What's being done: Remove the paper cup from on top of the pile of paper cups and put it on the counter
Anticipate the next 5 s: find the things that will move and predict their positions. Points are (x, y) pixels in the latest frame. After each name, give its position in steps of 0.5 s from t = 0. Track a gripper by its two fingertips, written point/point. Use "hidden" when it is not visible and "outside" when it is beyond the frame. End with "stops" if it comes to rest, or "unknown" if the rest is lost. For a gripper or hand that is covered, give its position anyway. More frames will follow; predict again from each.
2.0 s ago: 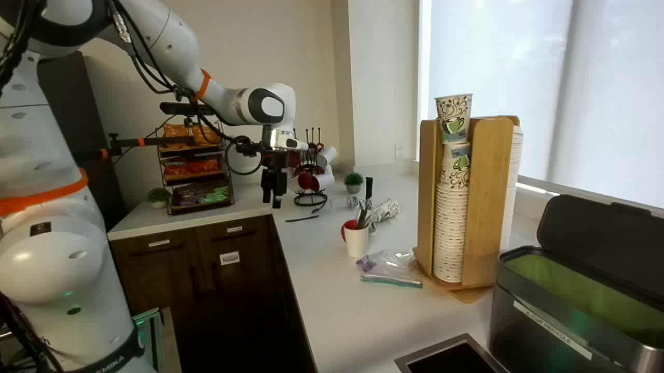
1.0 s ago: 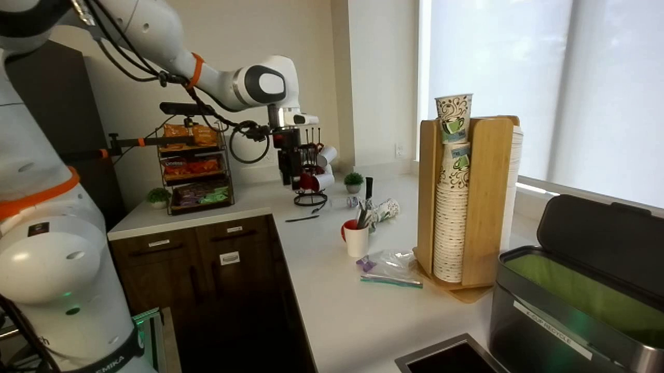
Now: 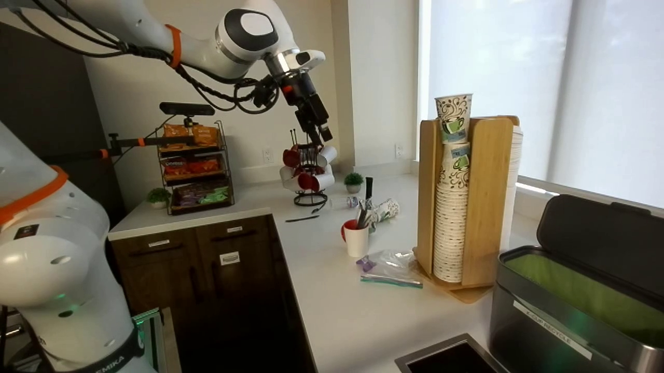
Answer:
gripper: (330, 140)/(320, 145) (380, 94)/(355, 110) (419, 75)/(388, 97) (424, 74)/(391, 97) (450, 64)/(416, 90) (452, 63)/(418, 89) (456, 68)/(421, 91) (459, 80)/(423, 98) (449, 94)/(419, 105) (449, 99)/(428, 107) (443, 96)/(441, 97)

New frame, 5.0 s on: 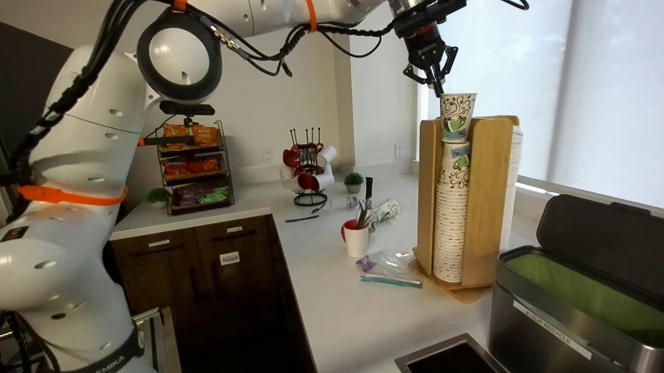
patterned paper cup: (457, 117) (433, 92) (408, 72) (380, 95) (348, 122) (322, 148) (323, 155) (325, 179) (327, 187) (336, 178) (336, 190)
gripper: (443, 96)/(441, 97) (439, 80)/(438, 80) (388, 54)/(387, 55) (362, 76)/(361, 77) (337, 106)/(336, 106) (314, 135)/(313, 135) (317, 136)/(317, 136) (323, 162)/(323, 163) (320, 174)/(320, 175) (330, 168)/(330, 169) (326, 182)/(326, 183)

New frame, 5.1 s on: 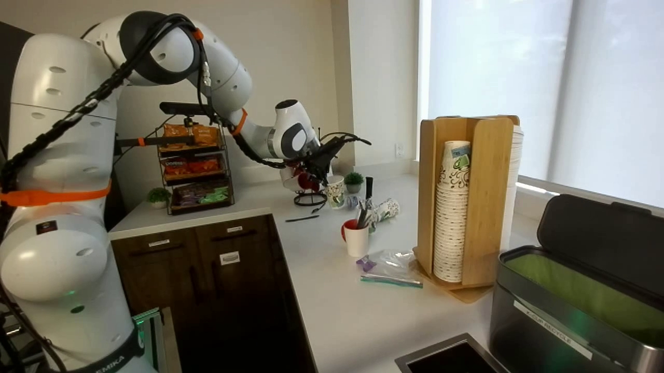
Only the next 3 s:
patterned paper cup: (335, 193) (336, 197) (344, 216) (345, 219) stops
gripper: (326, 185)/(325, 185) (326, 188)/(326, 189) (334, 205)/(334, 206) (335, 210)/(335, 210) (336, 209)/(332, 213) (334, 199)/(323, 211) (343, 169)/(327, 187)

